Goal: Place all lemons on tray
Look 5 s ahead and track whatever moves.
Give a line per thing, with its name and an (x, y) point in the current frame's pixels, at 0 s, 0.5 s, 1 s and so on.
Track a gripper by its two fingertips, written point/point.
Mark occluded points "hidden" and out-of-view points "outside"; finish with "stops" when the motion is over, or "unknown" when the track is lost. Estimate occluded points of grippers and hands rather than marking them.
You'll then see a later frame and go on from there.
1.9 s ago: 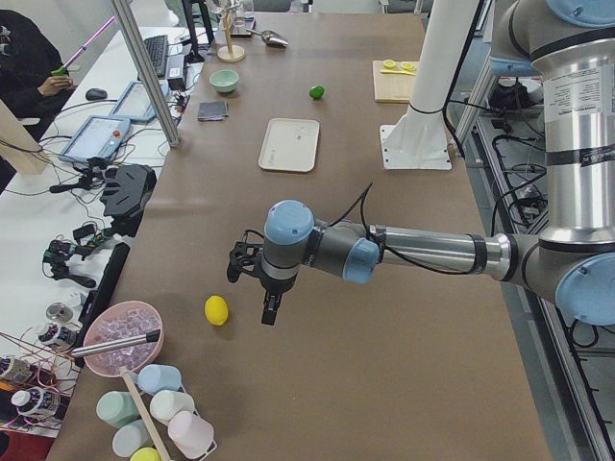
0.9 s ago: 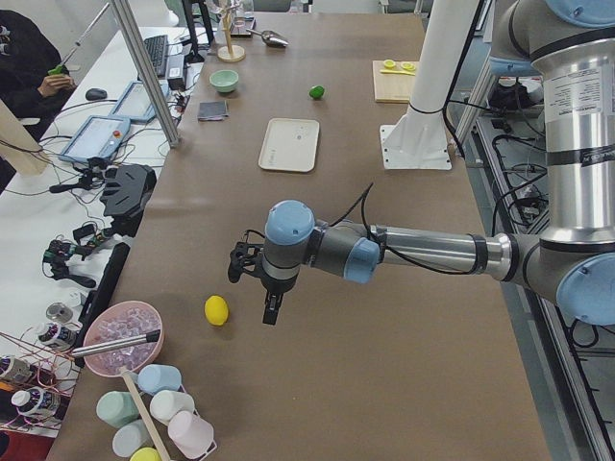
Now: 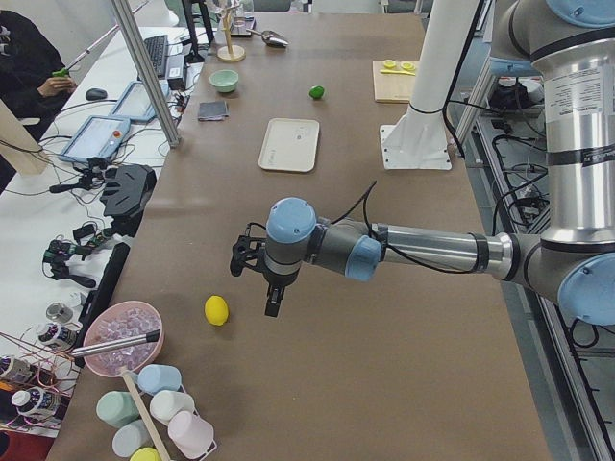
robot's left gripper: (271, 310)/(278, 278) (264, 300)/(272, 267) (260, 301)/(269, 269) (262, 302)/(272, 269) (261, 302)/(271, 270) (247, 312)/(262, 282) (219, 312)/(242, 287) (211, 306)/(238, 288) (196, 302)/(224, 286) (192, 307)/(219, 291) (199, 308)/(225, 293)

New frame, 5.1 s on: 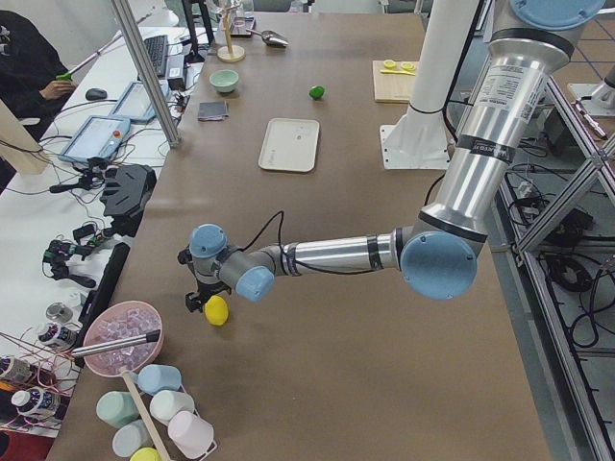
yellow lemon: (216, 310) (216, 310) (216, 310) (216, 310) (217, 308) (214, 296) (212, 275) (212, 238) (216, 207) (229, 184) (242, 170)
robot's left gripper: (201, 309)/(227, 294) (205, 311)/(231, 296) (201, 310)/(227, 295) (202, 317)/(227, 301) (205, 321)/(230, 305) (208, 312)/(225, 298) (201, 281)/(217, 266) (202, 244)/(217, 227) (210, 217)/(220, 199) (225, 194)/(233, 177) (241, 180)/(248, 164)
robot's right gripper: (311, 7)/(314, 4) (305, 9)/(309, 6) (301, 13)/(305, 9) (299, 12)/(304, 9) (298, 11)/(303, 8) (295, 12)/(300, 8) (290, 21)/(295, 17) (288, 45)/(289, 38) (300, 74)/(297, 65) (312, 90)/(308, 81) (317, 97)/(312, 88)

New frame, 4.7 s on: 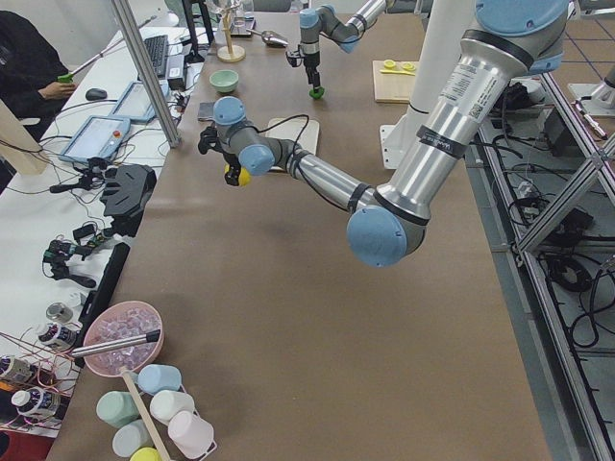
yellow lemon: (237, 174) (245, 167) (253, 160) (265, 156) (277, 152) (288, 148) (290, 147) (290, 145) hidden hidden hidden
green lime: (316, 92) (313, 91) (310, 90) (302, 93) (294, 96) (286, 99) hidden hidden (294, 127) stops
robot's left gripper: (235, 185)/(242, 169) (244, 177)/(251, 162) (252, 172)/(258, 157) (267, 162)/(271, 148) (283, 157)/(286, 143) (287, 157)/(290, 144) (284, 155)/(288, 137) (272, 156)/(278, 137) (264, 162)/(273, 145) (238, 182)/(251, 164) (216, 211)/(231, 192)
robot's right gripper: (316, 94)/(311, 85) (317, 97)/(312, 89) (311, 96)/(309, 91) (298, 93)/(298, 88) (290, 97)/(291, 92) (286, 107)/(287, 102) (290, 116)/(291, 111) (291, 128)/(292, 123) (284, 124)/(287, 117) (271, 96)/(273, 89) (269, 64)/(269, 57)

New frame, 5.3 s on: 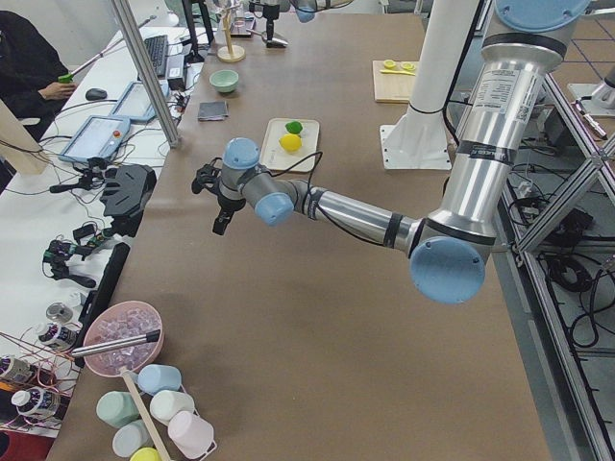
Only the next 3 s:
robot's left gripper: (220, 233)/(233, 210) (220, 270)/(236, 243) (238, 292)/(252, 261) (275, 324)/(285, 290) (278, 329)/(288, 295) (277, 330)/(286, 296) (273, 329)/(282, 295)
robot's right gripper: (270, 49)/(269, 42) (279, 24)/(277, 16) (301, 13)/(299, 6) (313, 13)/(311, 6) stops

